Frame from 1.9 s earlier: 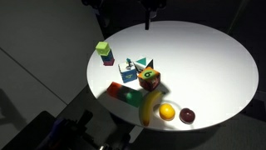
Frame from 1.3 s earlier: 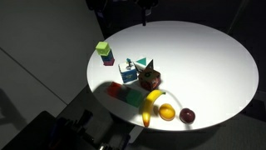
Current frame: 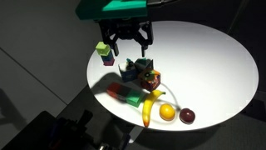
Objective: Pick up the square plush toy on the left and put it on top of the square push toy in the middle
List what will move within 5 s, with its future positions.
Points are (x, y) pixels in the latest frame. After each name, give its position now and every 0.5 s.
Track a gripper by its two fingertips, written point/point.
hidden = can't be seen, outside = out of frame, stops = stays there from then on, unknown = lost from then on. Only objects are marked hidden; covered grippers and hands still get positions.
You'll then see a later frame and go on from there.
gripper: (143, 57)/(118, 56) (140, 63)/(116, 65) (140, 63)/(117, 67) (140, 63)/(117, 68) (137, 65)/(115, 69) (137, 69)/(117, 73) (136, 73)/(117, 76) (135, 73)/(117, 77) (135, 73)/(118, 77) (136, 71)/(119, 75) (136, 71)/(119, 74)

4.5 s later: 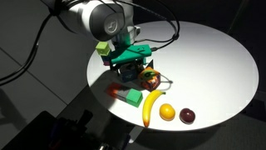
blue and white plush cube: (128, 72) (128, 72) (128, 72) (128, 72) (128, 72) (128, 72) (128, 72) (129, 72) (129, 71) (132, 67) (138, 59)
gripper: (136, 72)/(119, 75) (136, 71)/(119, 74) (135, 70)/(118, 74) (136, 69)/(119, 73) (137, 69)/(121, 73) (137, 70)/(121, 74) (136, 70)/(121, 74) (135, 70)/(122, 73) (132, 70)/(126, 71) (130, 66)/(127, 67) (132, 54)/(129, 55)

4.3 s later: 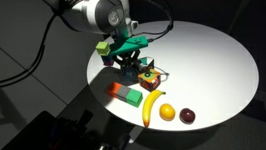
blue and white plush cube: (130, 70) (135, 63) (141, 55) (146, 49) (146, 51) (146, 54) (146, 54) (147, 53) stops
gripper: (131, 68)/(127, 69) (130, 61)/(127, 61) (137, 49)/(134, 50) (145, 47)/(142, 47) (144, 50)/(141, 50) (146, 53)/(143, 53) (147, 53)/(144, 53) (150, 53)/(142, 53) (156, 50)/(139, 50) (156, 48)/(139, 48) (154, 45)/(136, 46)

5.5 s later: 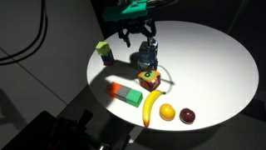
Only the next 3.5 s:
gripper: (149, 46)/(130, 47) (140, 48)/(120, 48) (129, 45)/(107, 45) (119, 40)/(96, 41) (112, 35)/(88, 36) (109, 28)/(84, 31) stops

